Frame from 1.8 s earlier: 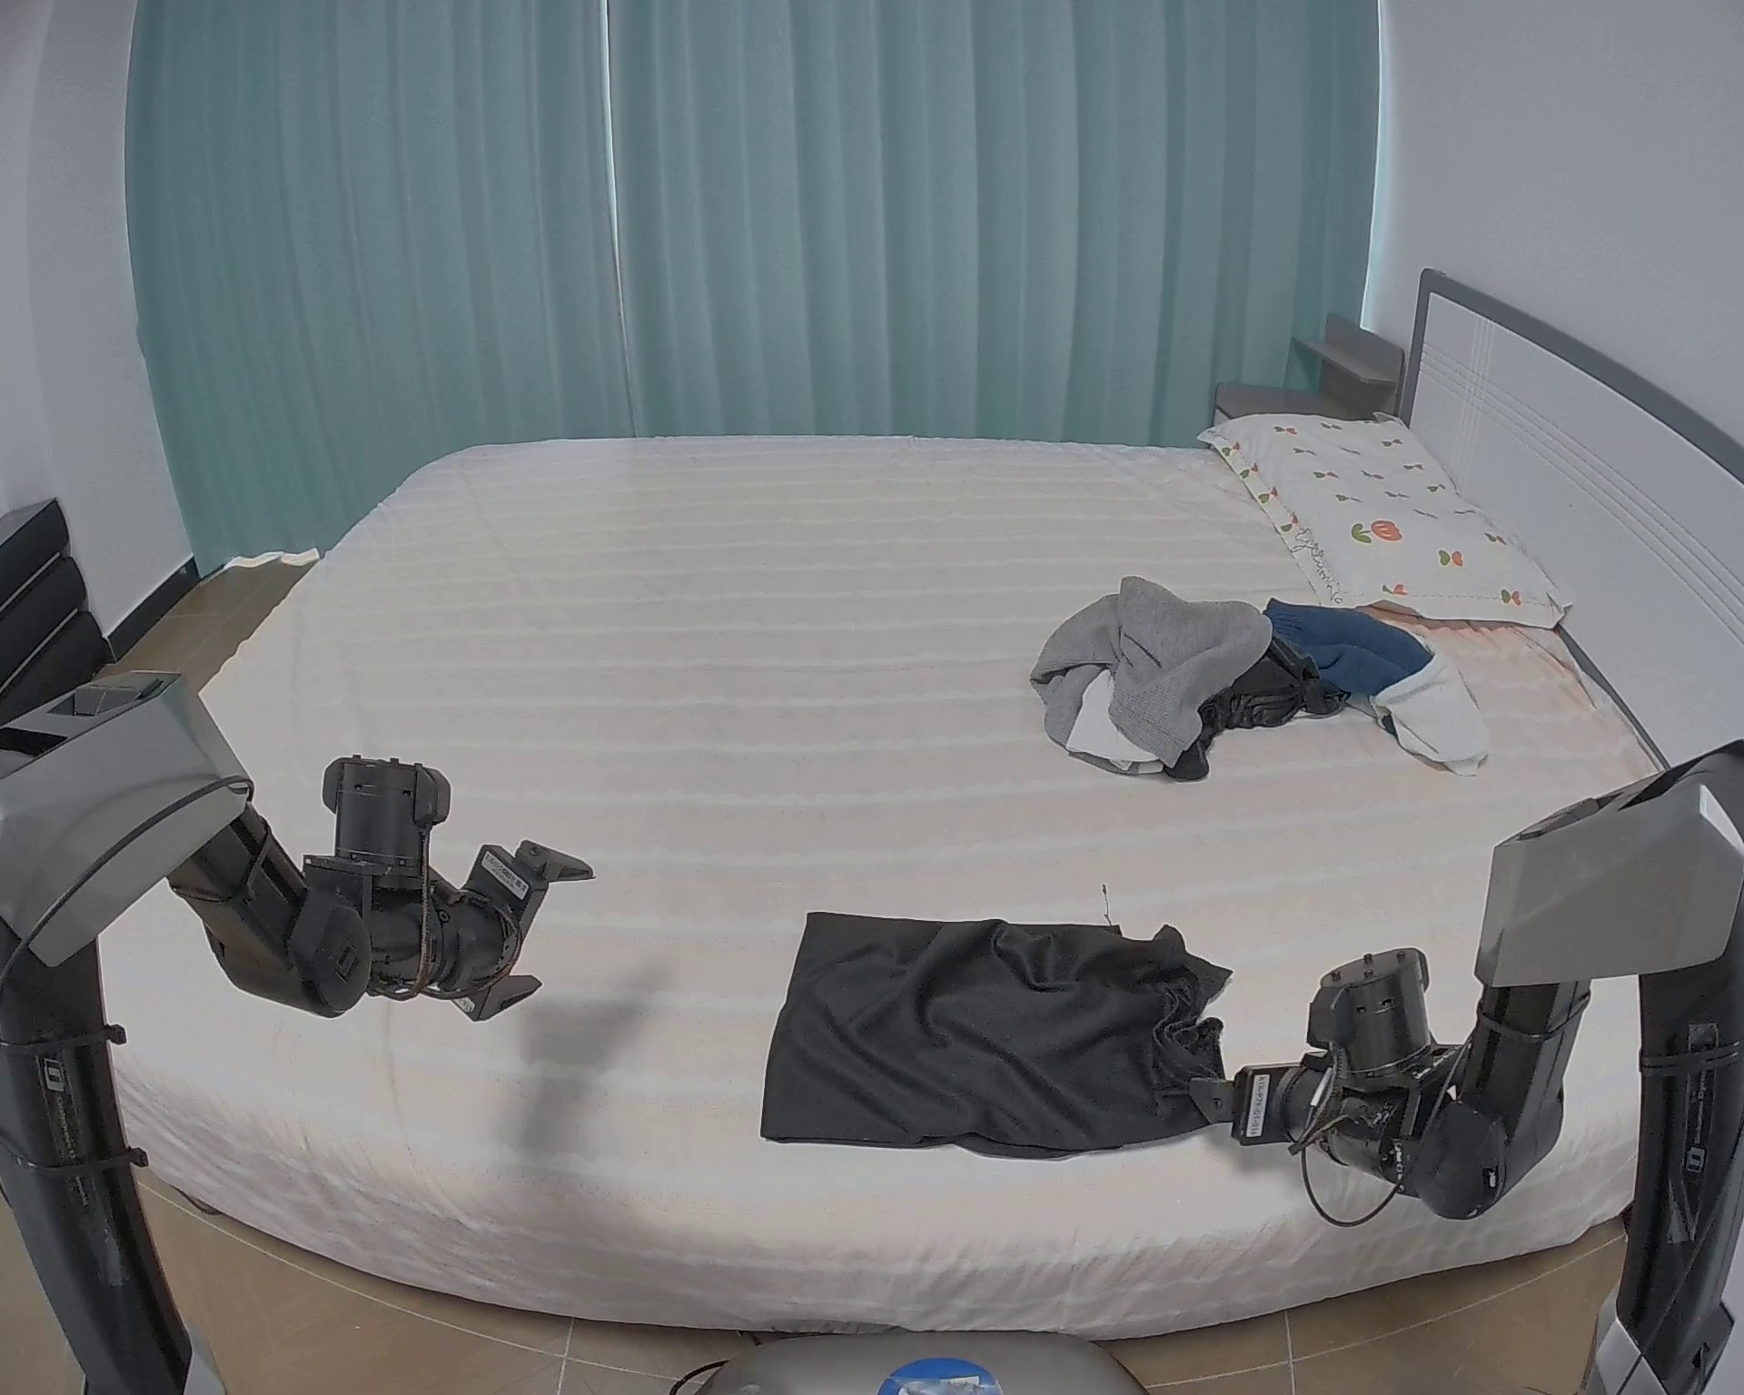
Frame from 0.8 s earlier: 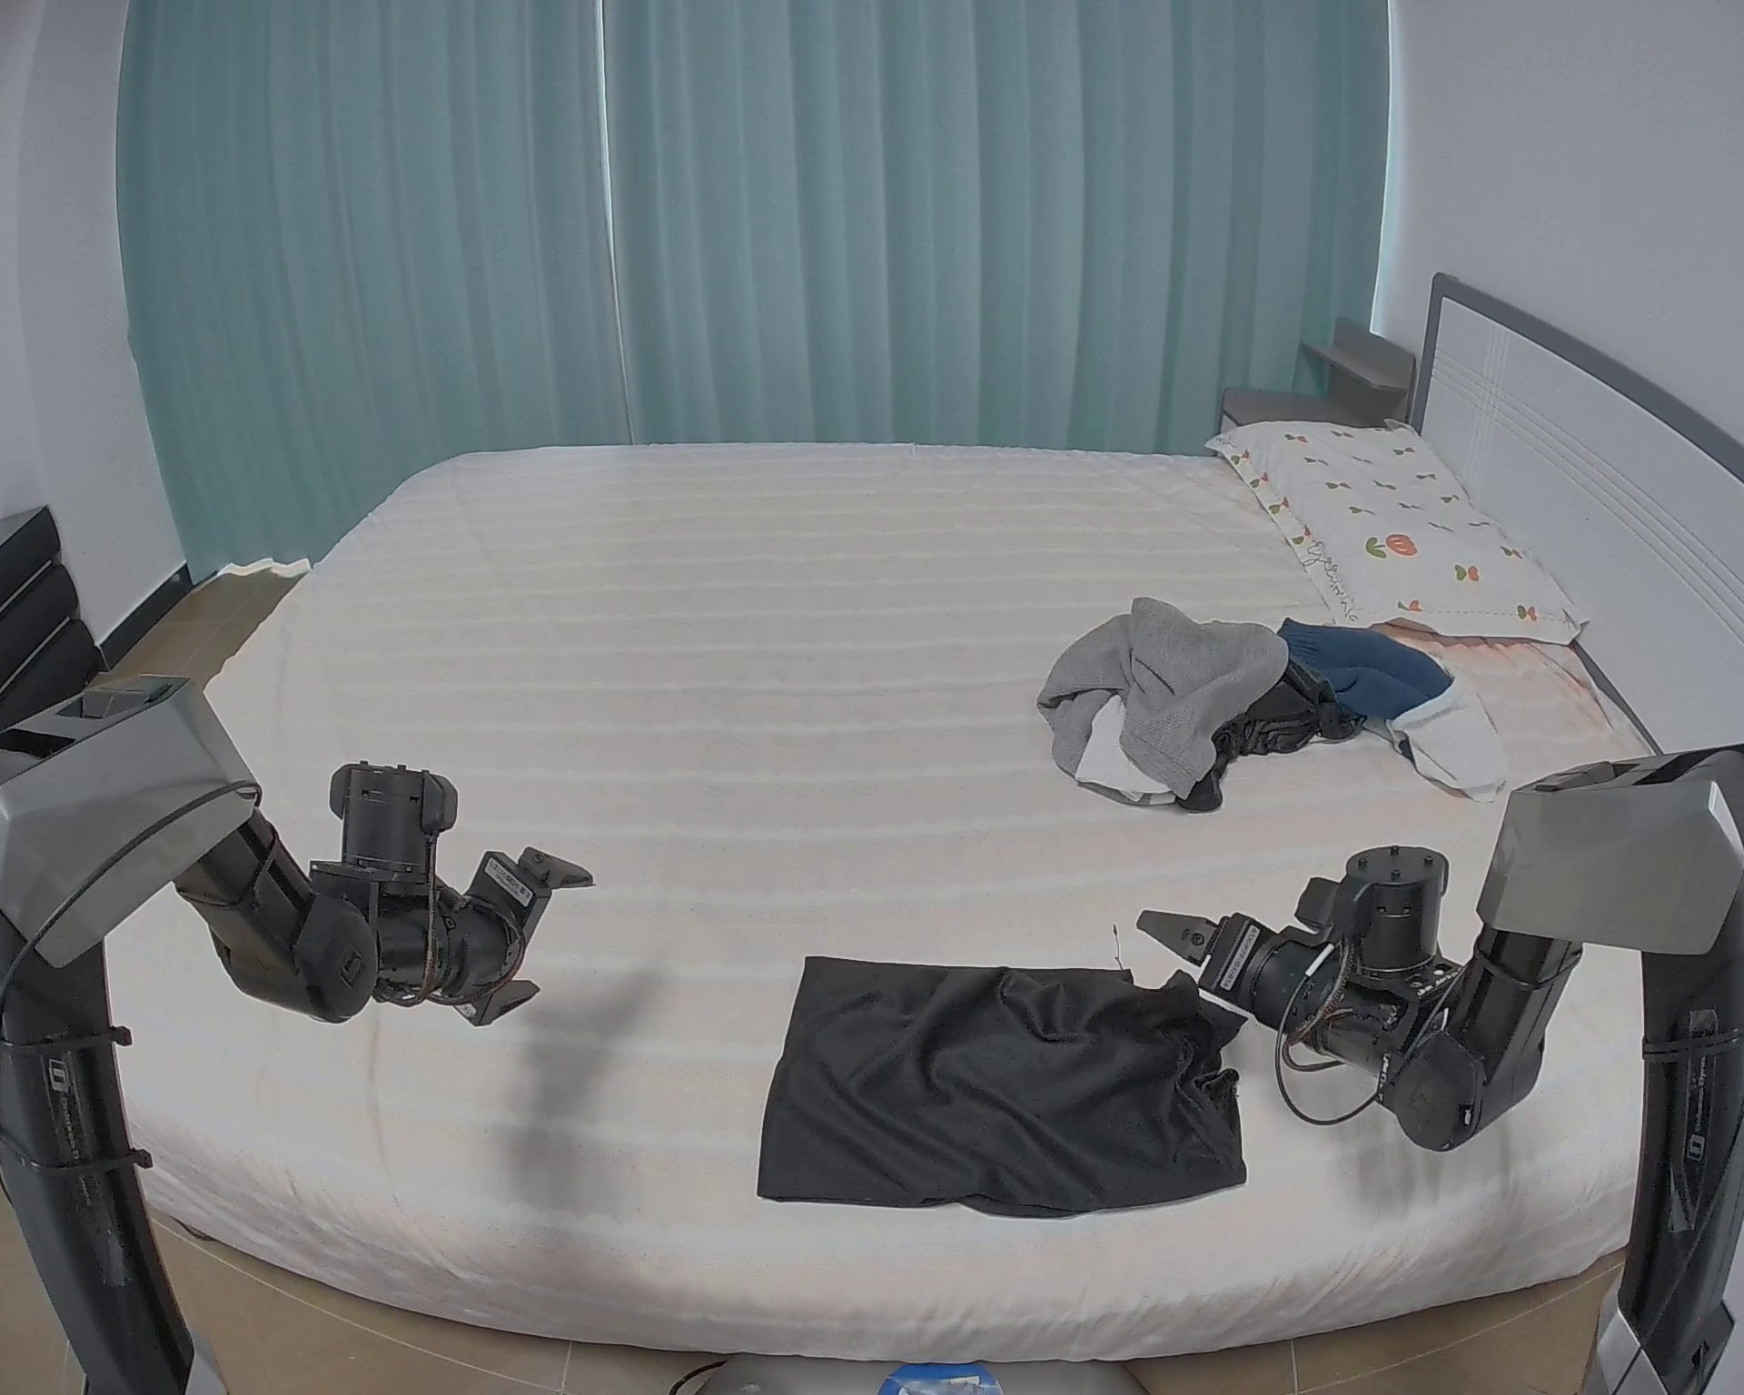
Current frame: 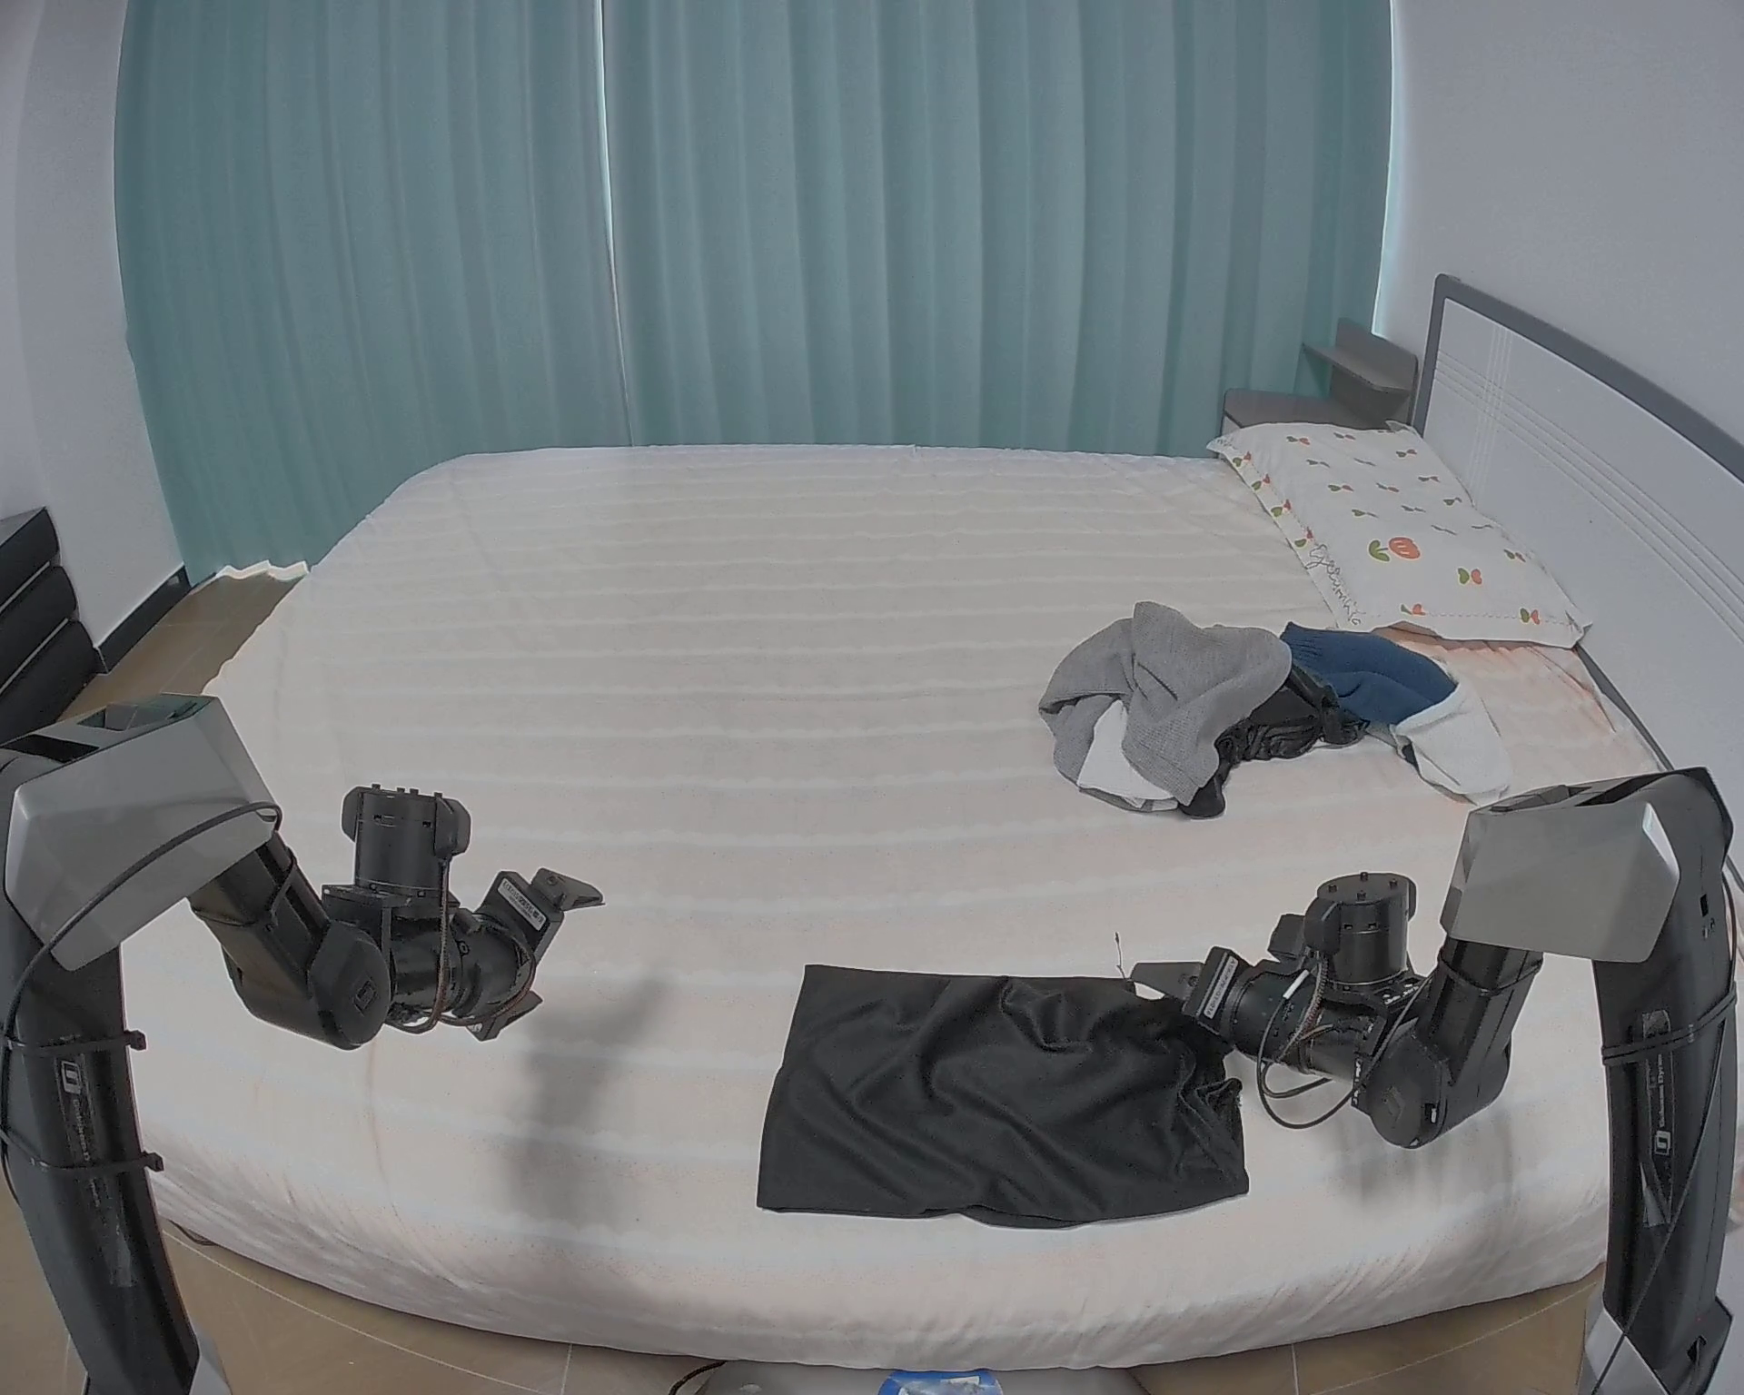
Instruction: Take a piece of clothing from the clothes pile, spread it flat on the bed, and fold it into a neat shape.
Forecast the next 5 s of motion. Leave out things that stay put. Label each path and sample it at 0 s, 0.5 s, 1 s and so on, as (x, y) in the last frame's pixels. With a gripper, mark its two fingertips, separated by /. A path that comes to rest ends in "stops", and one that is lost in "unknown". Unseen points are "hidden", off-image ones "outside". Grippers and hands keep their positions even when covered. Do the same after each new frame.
black folded shorts: (997, 1098) (1000, 1095) (1003, 1093) (1006, 1094) (1008, 1095) (1010, 1079) (1010, 1057) (1007, 1041) (1014, 1035) stops
robot's right gripper: (1140, 957)/(1186, 987) (1200, 945)/(1203, 948) (1221, 943)/(1224, 946) (1234, 959)/(1238, 962) (1244, 955)/(1252, 963) (1211, 985)/(1274, 1025) (1197, 1044)/(1263, 1069) (1203, 1076)/(1224, 1081) (1247, 1098)/(1252, 1098) (1268, 1109)/(1272, 1108) (1232, 1073)/(1307, 1065)

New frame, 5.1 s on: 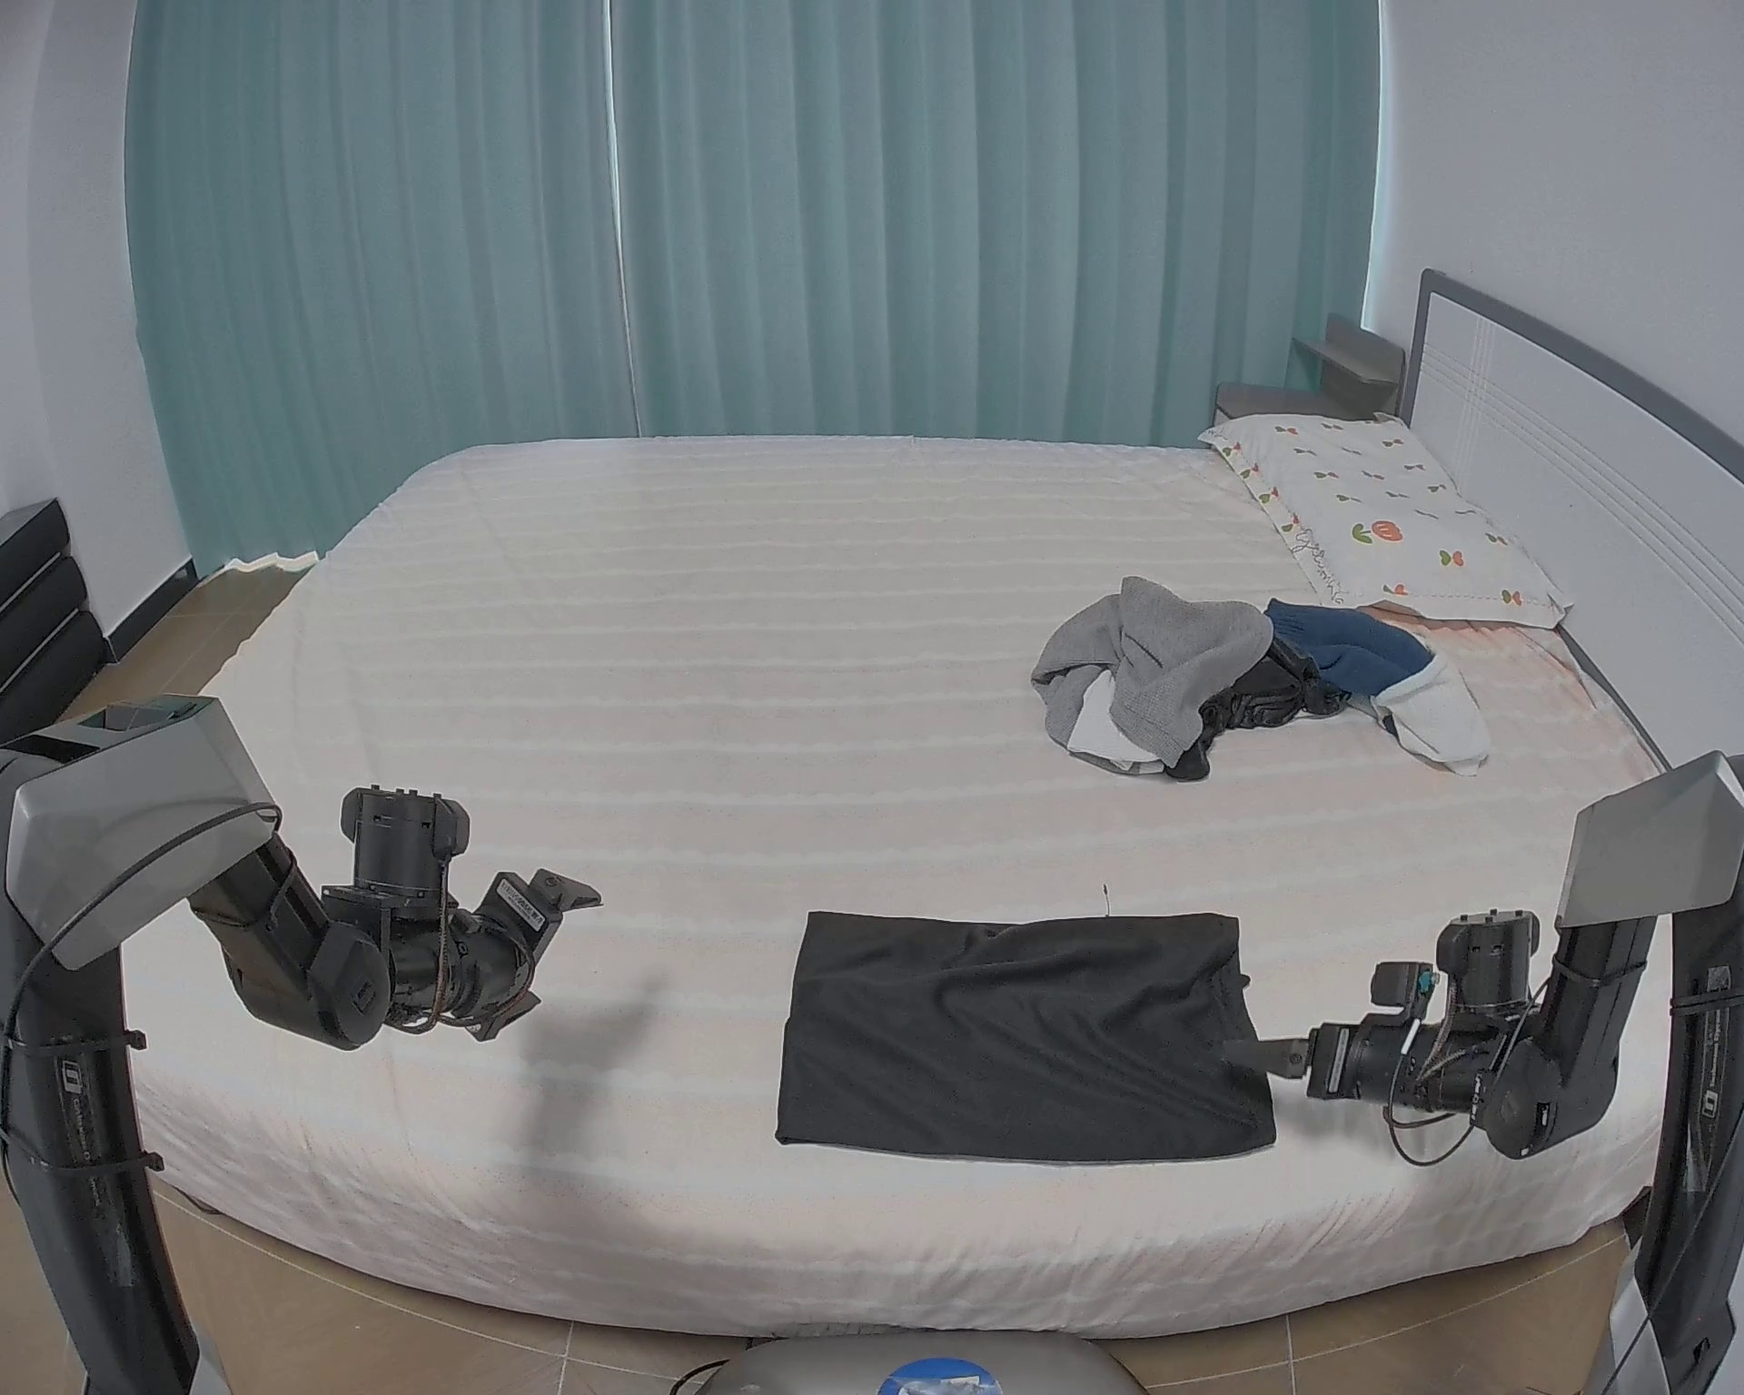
black folded shorts: (1022, 1041) (1022, 1041) (1022, 1041) (1022, 1038) (1022, 1038) (1022, 1038) (932, 1046) (861, 1060) stops
robot's left gripper: (537, 998)/(596, 902) (533, 987)/(590, 892) (534, 993)/(592, 898) (535, 994)/(592, 899) (535, 994)/(592, 899) (539, 981)/(592, 883) (557, 982)/(614, 884) (568, 981)/(629, 885) (616, 940)/(690, 860) (623, 953)/(705, 889) (647, 939)/(691, 905)
robot's right gripper: (1230, 1040)/(1302, 1042) (1194, 891)/(1258, 936) (1196, 885)/(1241, 917) (1230, 892)/(1233, 895) (1230, 881)/(1249, 899) (1227, 862)/(1273, 926) (1209, 890)/(1257, 952) (1197, 905)/(1246, 966) (1168, 915)/(1222, 974) (1124, 860)/(1179, 928) (1119, 867)/(1174, 936)

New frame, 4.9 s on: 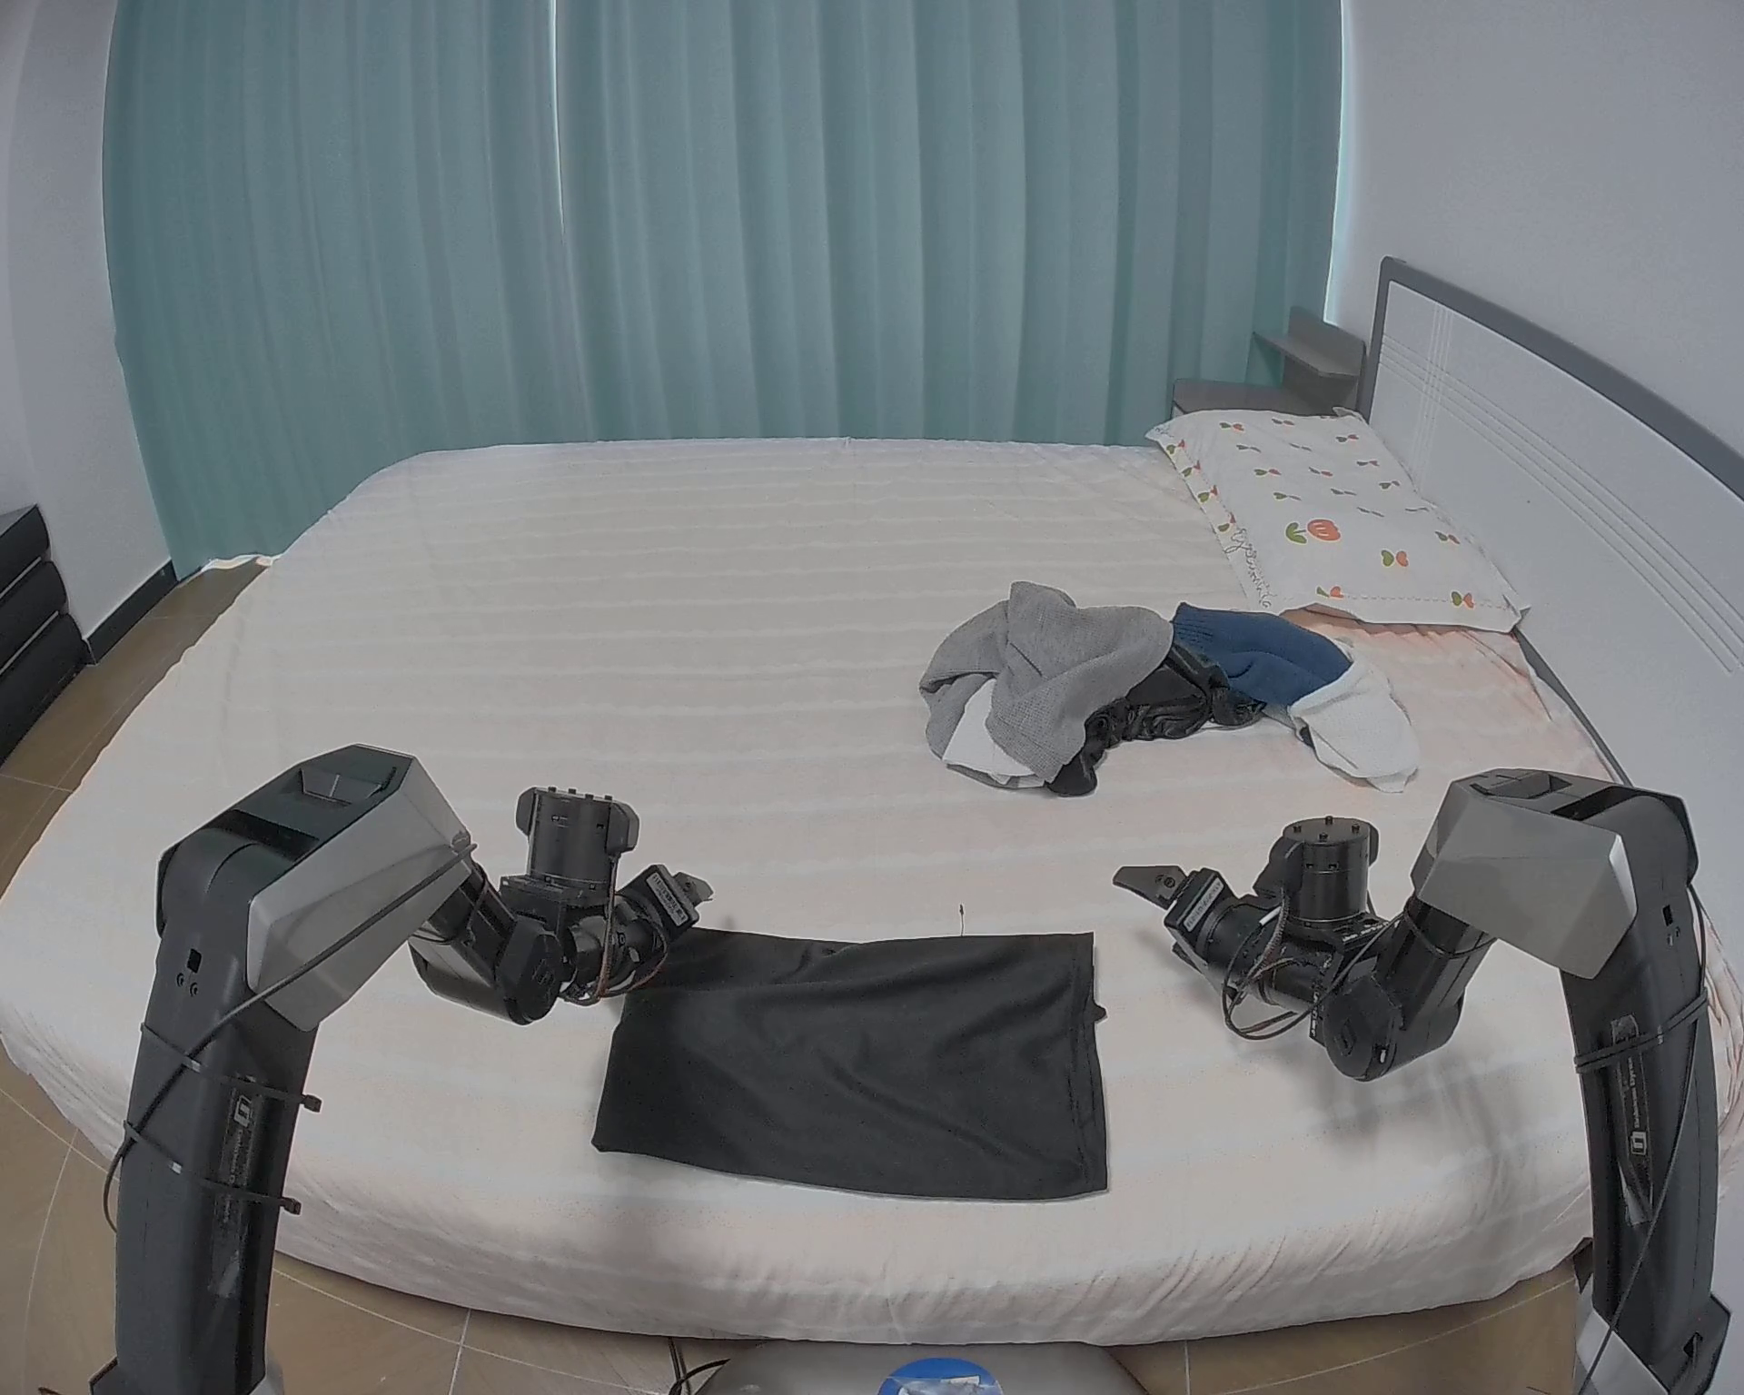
robot's left gripper: (634, 948)/(705, 894) (640, 923)/(644, 919) (626, 913)/(630, 909) (623, 913)/(627, 908) (622, 914)/(627, 910) (623, 914)/(627, 910) (624, 913)/(628, 909) (624, 915)/(629, 911) (590, 949)/(664, 877) (608, 952)/(673, 869) (599, 933)/(662, 847)
robot's right gripper: (1124, 864)/(1179, 934) (1093, 875)/(1157, 935) (1079, 882)/(1151, 936) (1037, 887)/(1110, 940) (1019, 887)/(1084, 935) (1068, 911)/(1072, 914) (1076, 886)/(1081, 889) (1073, 876)/(1078, 879) (1043, 876)/(1122, 926) (1048, 1003)/(1130, 1041) (1035, 1070)/(1126, 1079)

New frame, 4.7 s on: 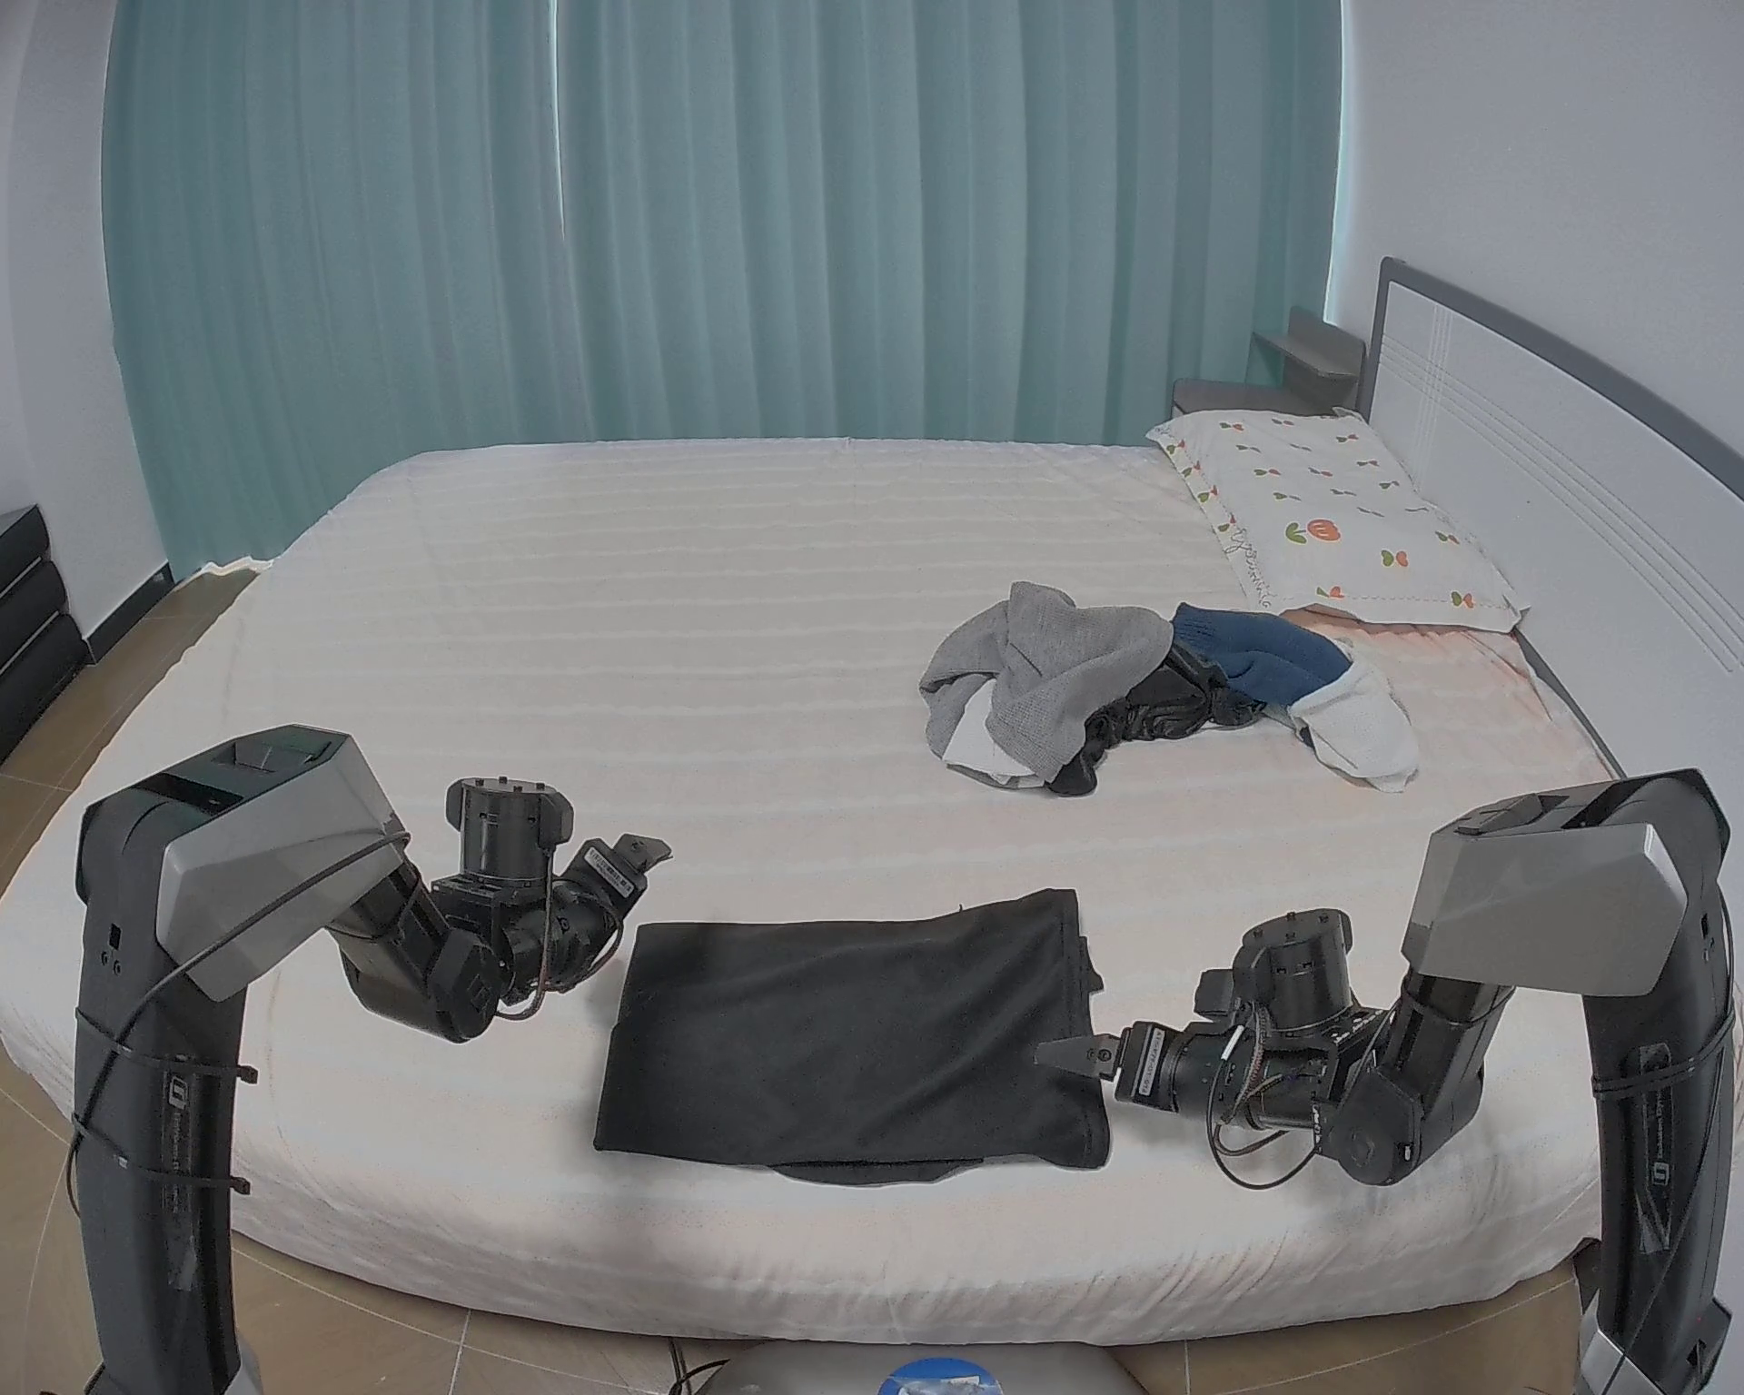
robot's left gripper: (600, 940)/(664, 855) (599, 932)/(662, 846) (599, 930)/(663, 845) (599, 931)/(663, 845) (600, 931)/(664, 845) (601, 931)/(664, 845) (599, 930)/(663, 844) (600, 929)/(664, 844) (601, 933)/(667, 850) (599, 951)/(671, 873) (594, 1019)/(686, 972)
robot's right gripper: (1044, 1036)/(1129, 1064) (1062, 1089)/(1111, 1092) (1102, 1108)/(1107, 1108) (1089, 1121)/(1140, 1116) (1069, 1029)/(1154, 1054) (1050, 877)/(1125, 926) (1048, 857)/(1116, 913) (1061, 886)/(1072, 894) (1082, 883)/(1085, 886) (1061, 843)/(1124, 903) (1094, 850)/(1155, 911)

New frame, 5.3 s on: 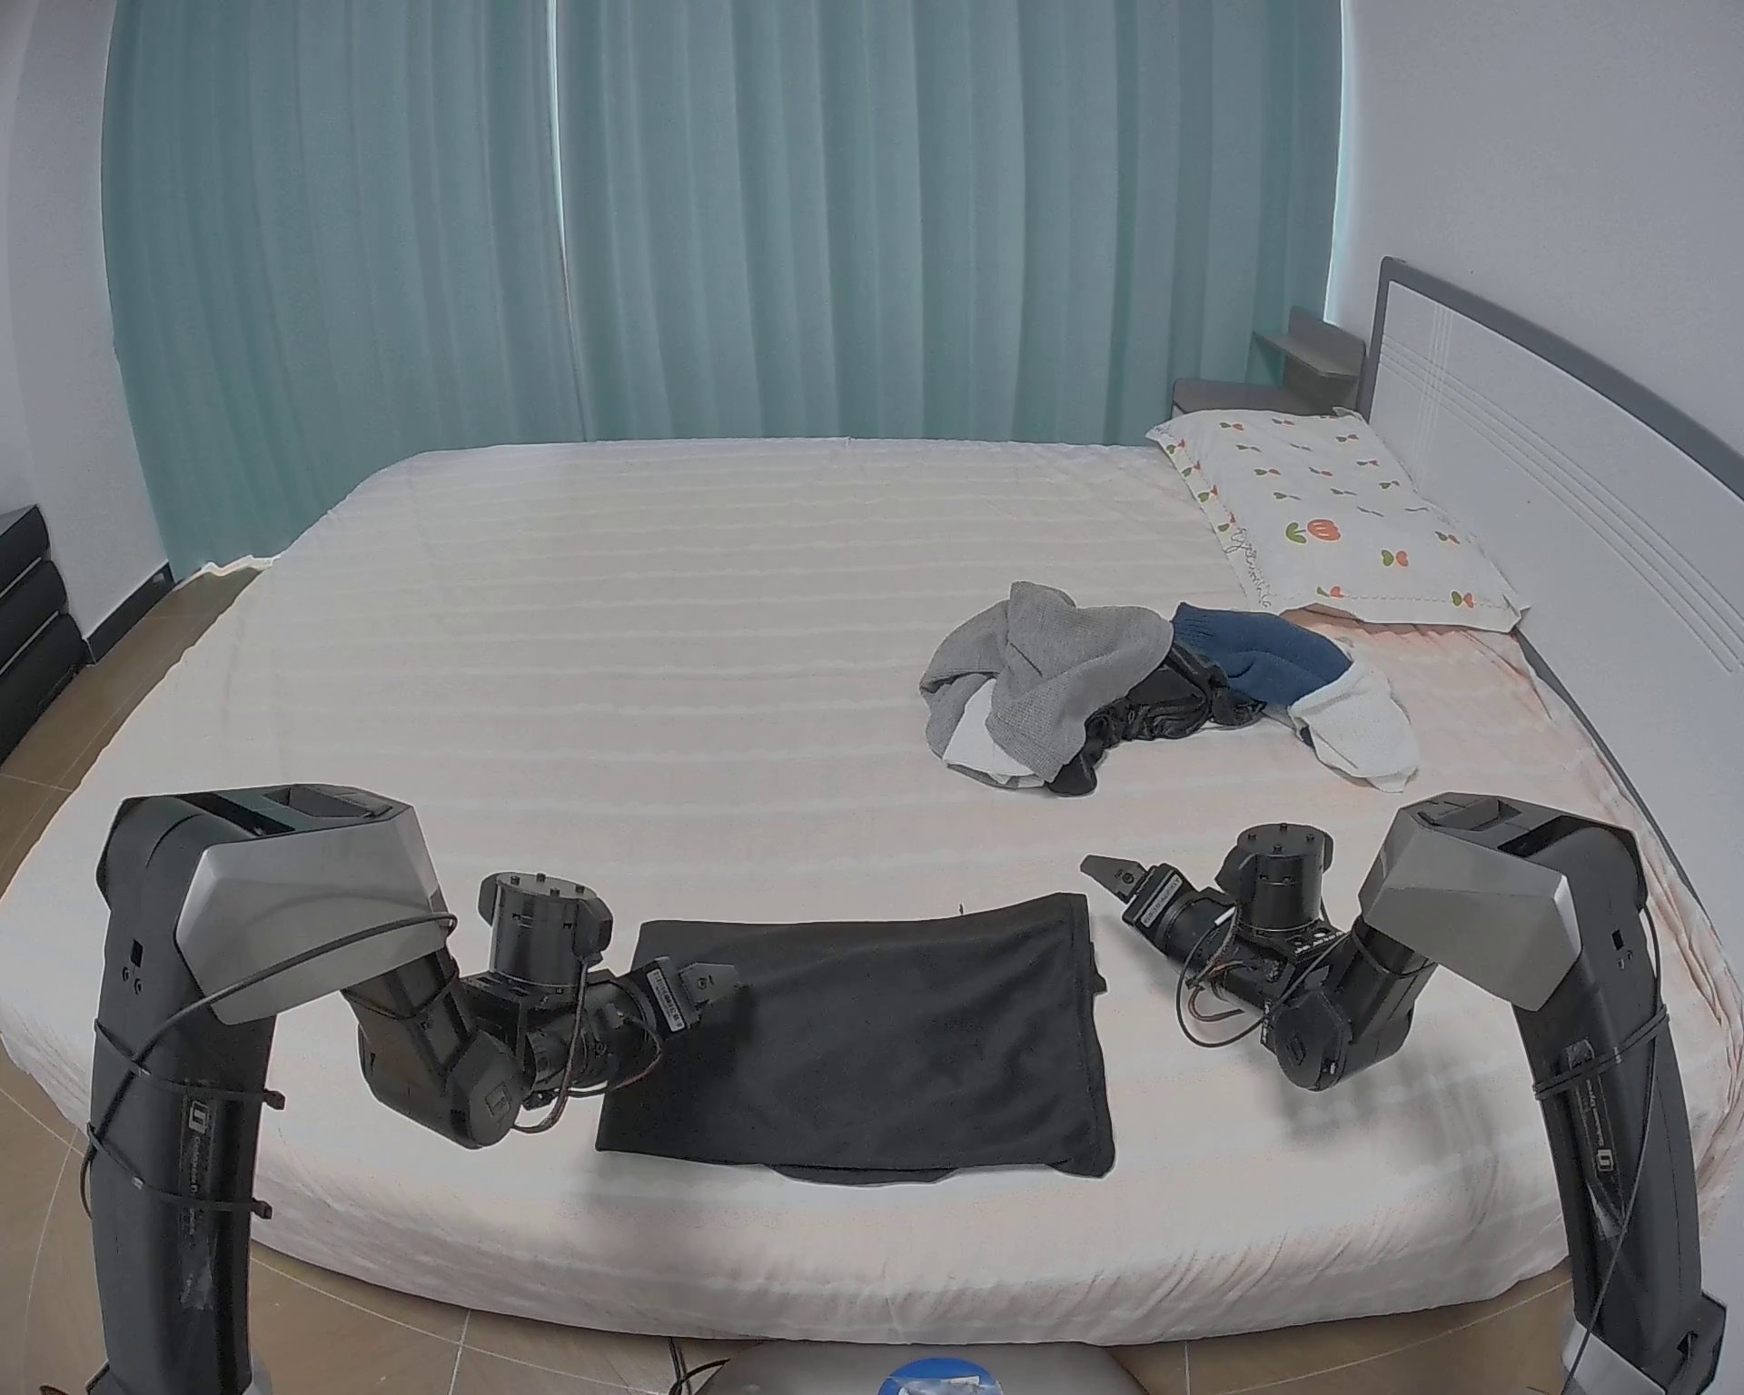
robot's left gripper: (632, 1020)/(727, 976) (634, 1023)/(716, 982) (664, 1004)/(672, 1000) (657, 996)/(665, 992) (655, 998)/(663, 994) (654, 999)/(663, 995) (654, 1001)/(663, 997) (654, 1002)/(662, 998) (658, 1017)/(667, 1014) (663, 1039)/(672, 1036) (646, 1050)/(692, 1033)

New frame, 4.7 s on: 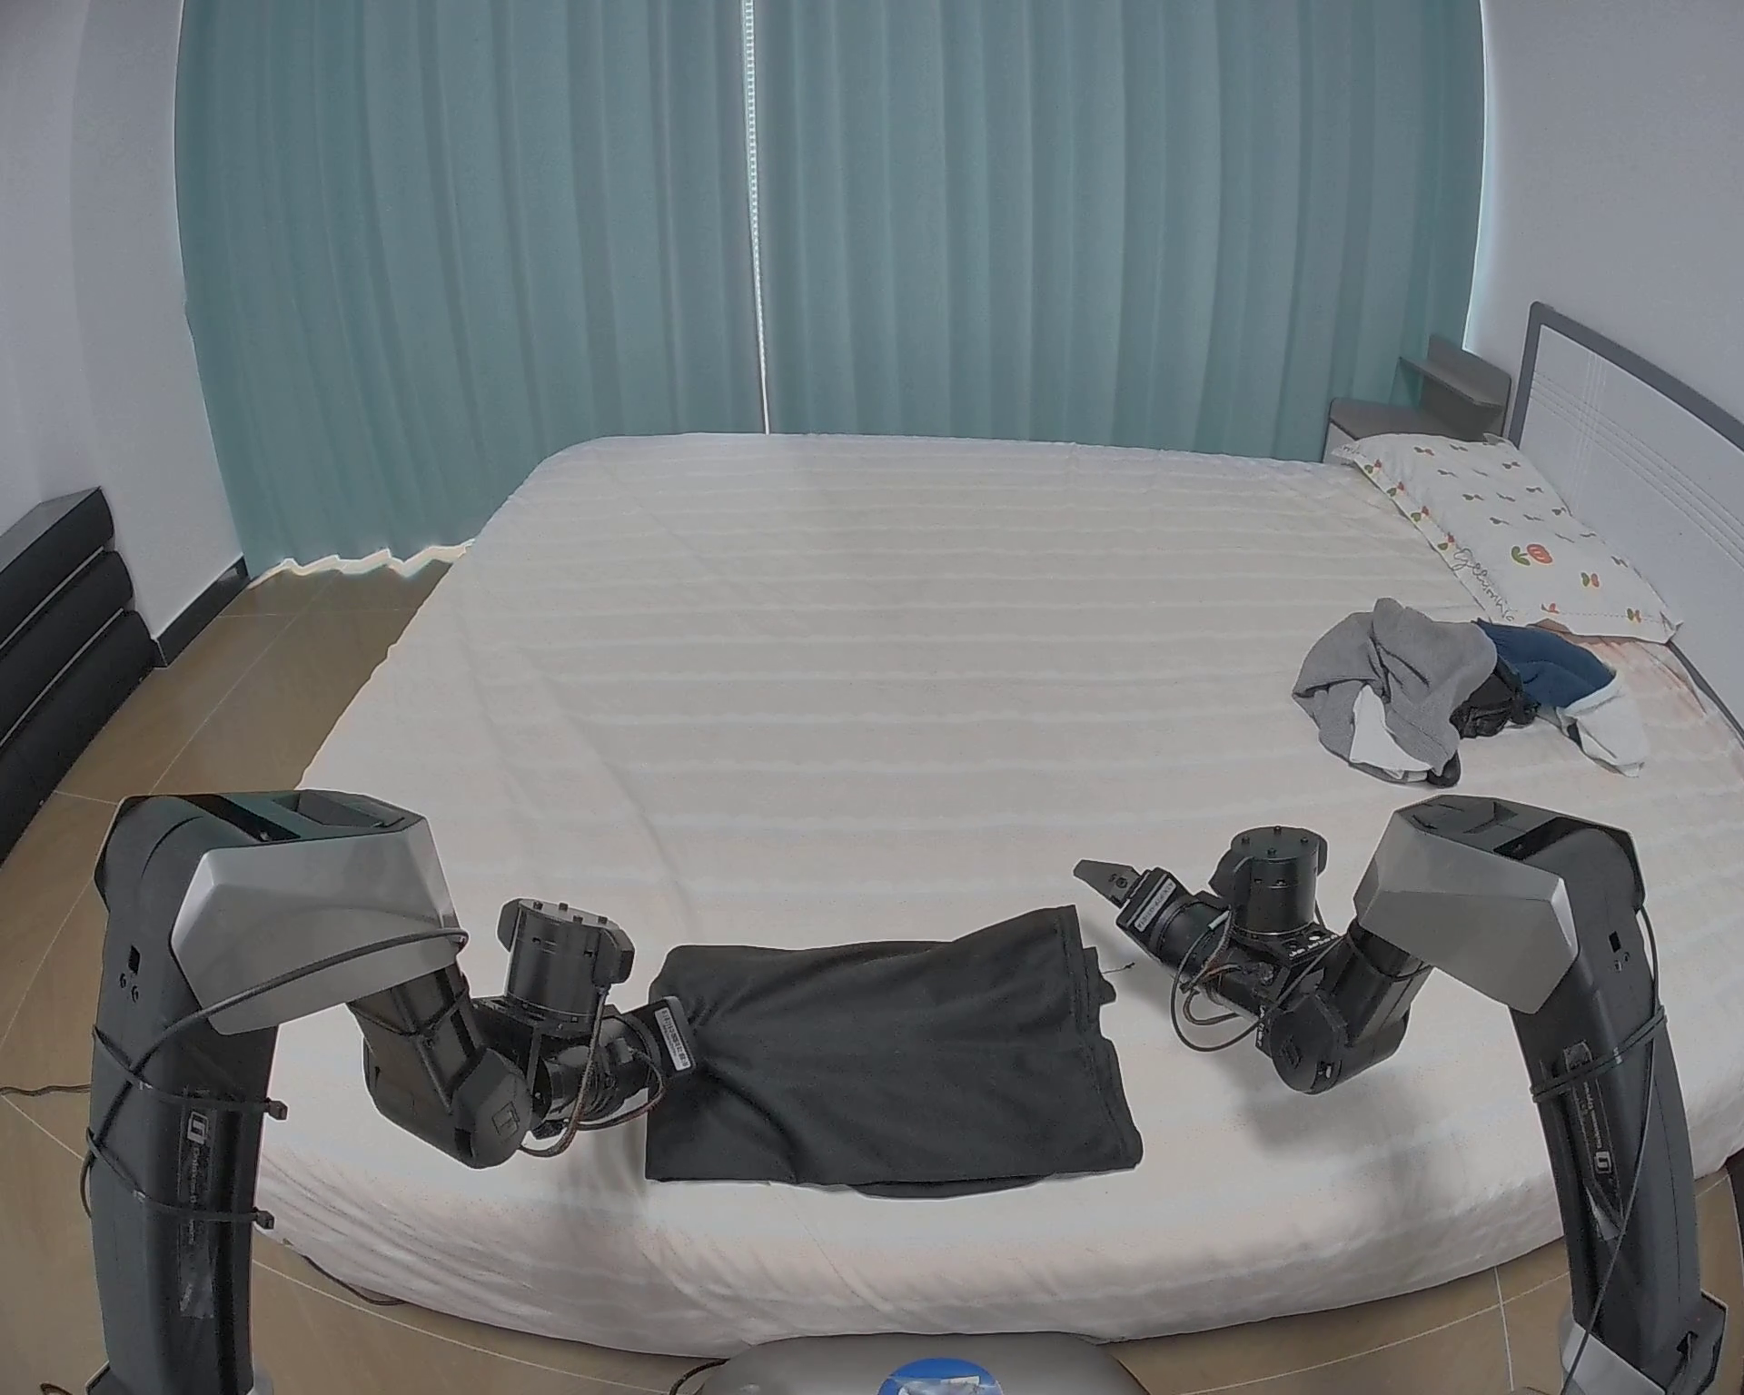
robot's left gripper: (667, 1042)/(676, 1039) (615, 1058)/(718, 1021) (595, 1032)/(698, 991) (535, 939)/(643, 889) (391, 816)/(511, 756) (125, 804)/(248, 755) outside/(54, 891) outside outside (16, 1129)/(123, 1161) (60, 1142)/(170, 1196)
robot's right gripper: (1089, 855)/(1150, 916) (1089, 855)/(1150, 916) (1091, 853)/(1153, 914) (1141, 861)/(1227, 900) (1298, 780)/(1401, 797) (1530, 830)/(1630, 790) (1619, 1097)/(1717, 1013) (1699, 1175)/outside (1699, 1119)/outside (1642, 1170)/outside (1621, 1194)/(1723, 1103)

